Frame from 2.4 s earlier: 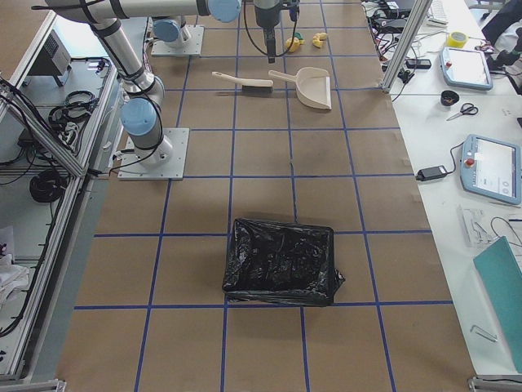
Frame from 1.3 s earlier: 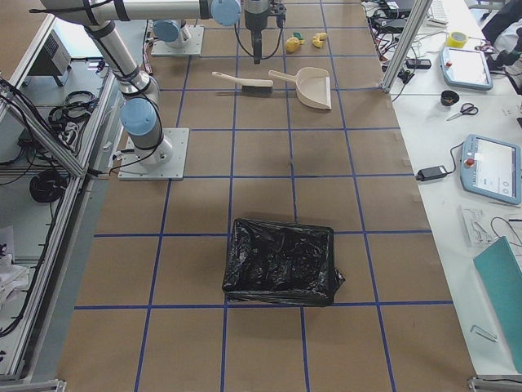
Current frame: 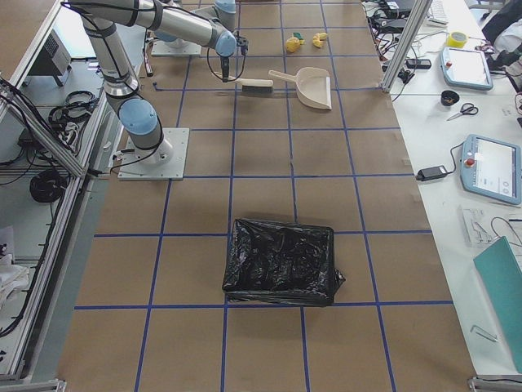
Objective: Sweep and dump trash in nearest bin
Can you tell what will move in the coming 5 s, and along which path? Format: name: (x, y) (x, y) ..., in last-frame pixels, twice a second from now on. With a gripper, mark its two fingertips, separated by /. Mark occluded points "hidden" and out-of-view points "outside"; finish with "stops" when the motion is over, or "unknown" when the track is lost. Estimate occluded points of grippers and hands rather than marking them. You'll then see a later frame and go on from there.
beige hand brush with dark bristles: (247, 82) (247, 82) (247, 82) (247, 82) (247, 82) (248, 81) (250, 79) (252, 77) (253, 76) stops
beige dustpan: (310, 86) (310, 86) (310, 86) (310, 86) (310, 86) (310, 85) (310, 85) (311, 84) (313, 83) (317, 81) (323, 75)
robot's left gripper: outside/(284, 2) (294, 18)/(291, 29) (296, 45)/(293, 56) (292, 62)/(288, 74) (287, 67)/(283, 79) (284, 70)/(280, 81) (282, 72)/(278, 81) (280, 74)/(277, 83) (279, 76)/(277, 82) (283, 77)/(283, 77) (292, 69)/(292, 69)

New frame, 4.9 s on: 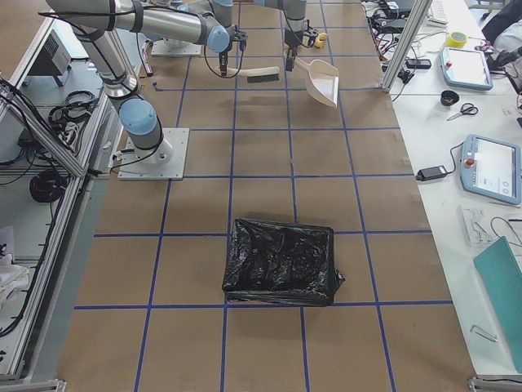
beige hand brush with dark bristles: (254, 73) (255, 72) (256, 71) (262, 67) (267, 64) (271, 59) (274, 51) (276, 40) (275, 40) (279, 40) (284, 41)
beige dustpan: (320, 80) (331, 59) (342, 39) (333, 26) (323, 13) (313, 6) (303, 6) (303, 9) (303, 11) stops
robot's left gripper: (290, 72)/(290, 72) (300, 60)/(300, 60) (311, 36)/(311, 36) (312, 10)/(312, 10) outside outside outside outside outside (300, 0)/(300, 0) (302, 2)/(302, 2)
robot's right gripper: (224, 73)/(224, 76) (224, 73)/(224, 76) (226, 70)/(225, 74) (232, 64)/(232, 68) (240, 54)/(238, 57) (246, 48)/(243, 51) (253, 37)/(249, 40) (257, 26)/(253, 28) (255, 25)/(252, 27) (256, 29)/(253, 32) (260, 28)/(258, 31)

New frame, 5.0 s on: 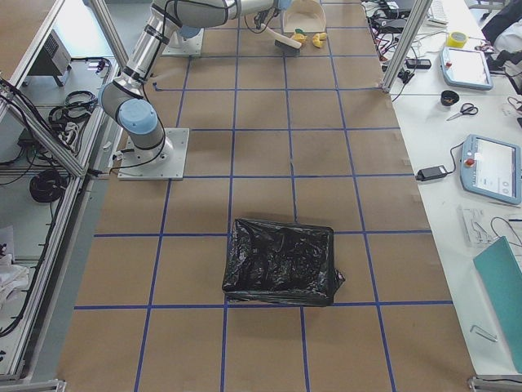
beige hand brush with dark bristles: (284, 41) (290, 31) (293, 25) (298, 26) (304, 29) (311, 34) (318, 39) (320, 42) (319, 42) (316, 43) (314, 41)
yellow potato-like lump: (299, 39) (309, 28) (315, 26) stops
green and yellow sponge: (300, 33) (313, 15) (313, 12) (312, 12) (312, 12) hidden hidden hidden hidden hidden hidden
robot's right gripper: (260, 28)/(258, 31) (264, 24)/(263, 28) (266, 28)/(268, 32) (264, 26)/(265, 29) (276, 23)/(276, 27) (289, 29)/(287, 33) (297, 32)/(295, 36) (297, 34)/(296, 38) (295, 34)/(293, 38) (293, 32)/(291, 35) (289, 33)/(288, 37)

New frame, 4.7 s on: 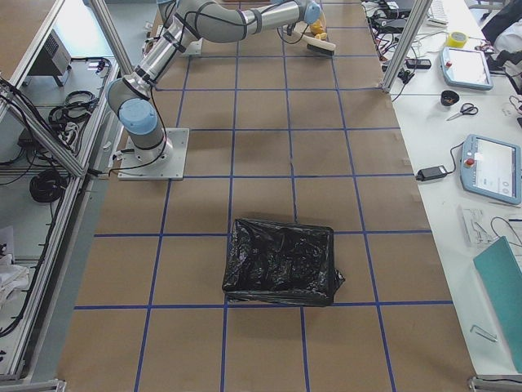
beige hand brush with dark bristles: (315, 43) (314, 40) (311, 36) (308, 32) (305, 28) (302, 26) (297, 28) (284, 48) (272, 65) (260, 72) (248, 80)
yellow potato-like lump: (316, 27) (316, 26) (314, 23) (312, 20) (310, 17) (306, 15) (302, 13) (303, 12) (304, 11) hidden hidden
golden croissant-shaped piece: (320, 39) (321, 35) (320, 30) (318, 24) (316, 19) (315, 18) (315, 18) (318, 17) (320, 16) hidden hidden
robot's left gripper: (302, 8)/(302, 8) (302, 8)/(302, 8) (302, 8)/(302, 8) (302, 8)/(302, 8) (302, 8)/(302, 8) (302, 8)/(302, 8) (302, 5)/(302, 5) (300, 3)/(300, 3) (300, 3)/(300, 3) outside outside
robot's right gripper: (291, 33)/(289, 36) (287, 34)/(287, 38) (284, 35)/(285, 39) (279, 33)/(281, 37) (275, 29)/(277, 32) (273, 19)/(275, 23) (272, 25)/(273, 29) (261, 41)/(261, 45) (242, 64)/(242, 67) (225, 77)/(225, 80) (220, 77)/(220, 81)

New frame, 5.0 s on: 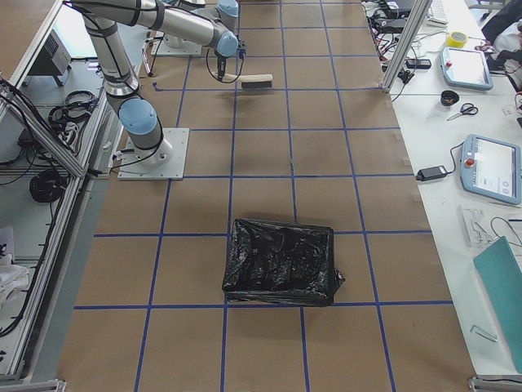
robot's right gripper: (219, 77)/(219, 81) (219, 78)/(219, 82) (219, 79)/(219, 82) (218, 79)/(218, 83) (219, 76)/(219, 86) (222, 74)/(221, 84) (227, 68)/(227, 79) (243, 33)/(244, 45) (248, 25)/(248, 37) (265, 42)/(265, 56) (276, 43)/(276, 59)

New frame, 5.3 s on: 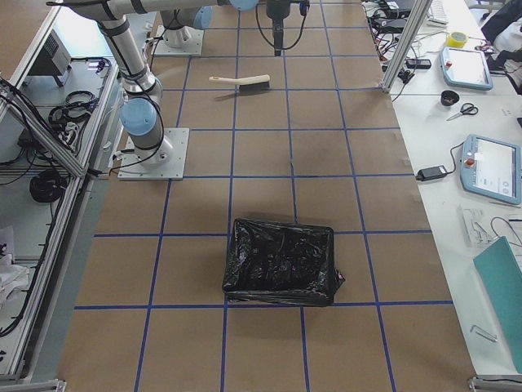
beige dustpan: hidden hidden hidden (328, 2) (329, 23) (329, 44) (324, 57) (318, 71) (314, 82) stops
robot's left gripper: outside outside outside outside (302, 21)/(302, 21) (301, 45)/(301, 45) (295, 64)/(295, 64) (290, 74)/(290, 74) (287, 79)/(287, 79) (284, 83)/(284, 83) (284, 83)/(283, 85)

